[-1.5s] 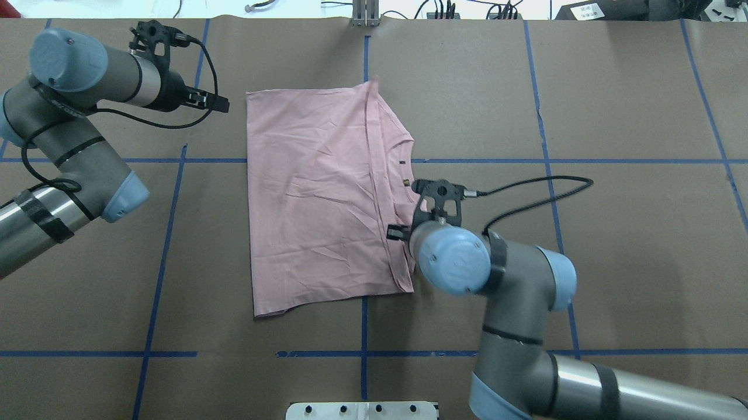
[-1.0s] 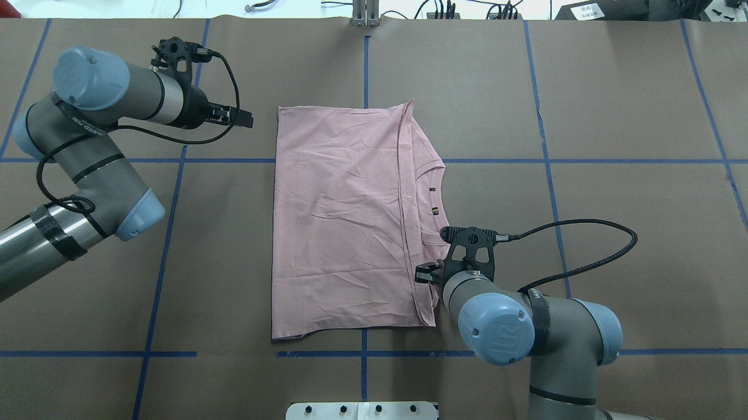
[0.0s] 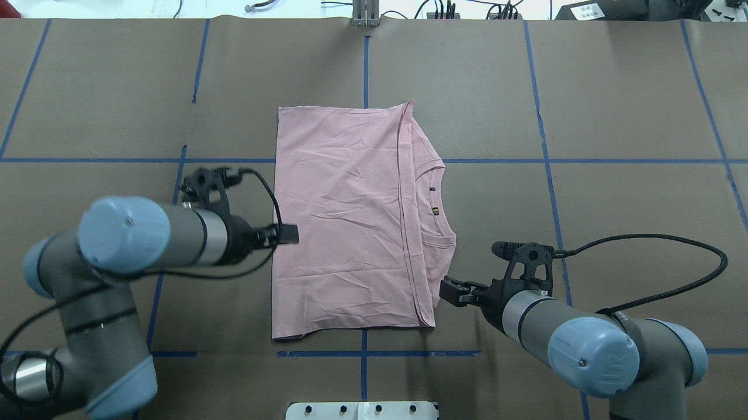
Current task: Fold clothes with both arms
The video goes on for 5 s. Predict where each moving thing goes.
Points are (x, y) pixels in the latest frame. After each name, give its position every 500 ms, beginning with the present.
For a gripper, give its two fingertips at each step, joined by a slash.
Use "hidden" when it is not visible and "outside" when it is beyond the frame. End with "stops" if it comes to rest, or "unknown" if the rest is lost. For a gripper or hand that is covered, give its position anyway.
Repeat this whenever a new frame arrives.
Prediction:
robot's left gripper: (254, 245)/(295, 237) (270, 304)/(298, 295) (273, 330)/(300, 321) (271, 337)/(298, 329) (269, 338)/(296, 330) (272, 338)/(294, 331) (275, 337)/(292, 332) (284, 334)/(284, 334) (288, 334)/(288, 334) stops
robot's right gripper: (446, 281)/(490, 283) (444, 282)/(488, 284) (443, 281)/(487, 284) (442, 281)/(486, 284) (442, 281)/(486, 283) (442, 281)/(486, 283) (442, 281)/(486, 284) (439, 284)/(484, 286) (408, 284)/(443, 287) (405, 285)/(436, 288) (410, 287)/(437, 289)

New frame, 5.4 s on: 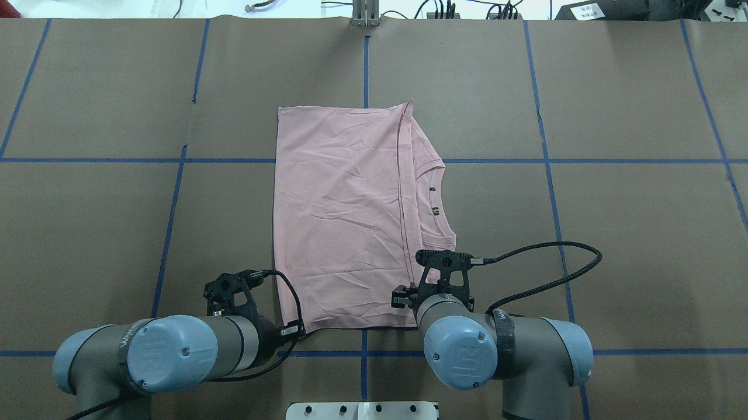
pink shirt: (356, 218) (356, 218) (356, 218) (357, 219) (358, 219) (358, 222) (357, 247) (358, 254) (357, 242) (354, 228) (352, 216)
robot's left gripper: (291, 334)/(291, 333) (290, 334)/(291, 334) (290, 334)/(290, 334) (290, 334)/(291, 334) (291, 334)/(291, 334) (292, 333)/(293, 333) (277, 351)/(278, 351) (263, 341)/(263, 341) (269, 254)/(270, 253) (272, 200)/(272, 200) (260, 151)/(262, 151)
robot's right gripper: (412, 288)/(437, 290) (414, 290)/(439, 292) (414, 293)/(442, 295) (415, 294)/(441, 296) (420, 294)/(433, 295) (422, 292)/(425, 292) (430, 297)/(432, 297) (440, 304)/(443, 305) (424, 242)/(427, 242) (411, 197)/(414, 198) (401, 156)/(407, 156)

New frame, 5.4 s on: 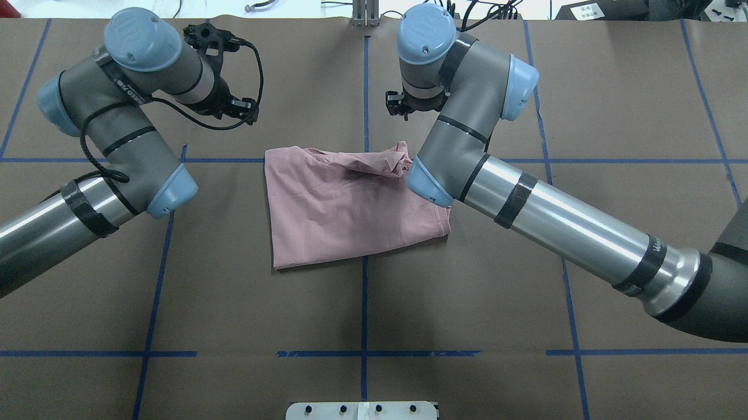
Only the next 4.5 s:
robot's left gripper: (223, 115)/(251, 121) (187, 106)/(227, 118) (54, 56)/(96, 82) outside outside outside outside stops
robot's right gripper: (407, 117)/(439, 115) (427, 108)/(469, 103) (549, 84)/(591, 73) (706, 112)/(744, 101) outside outside outside stops

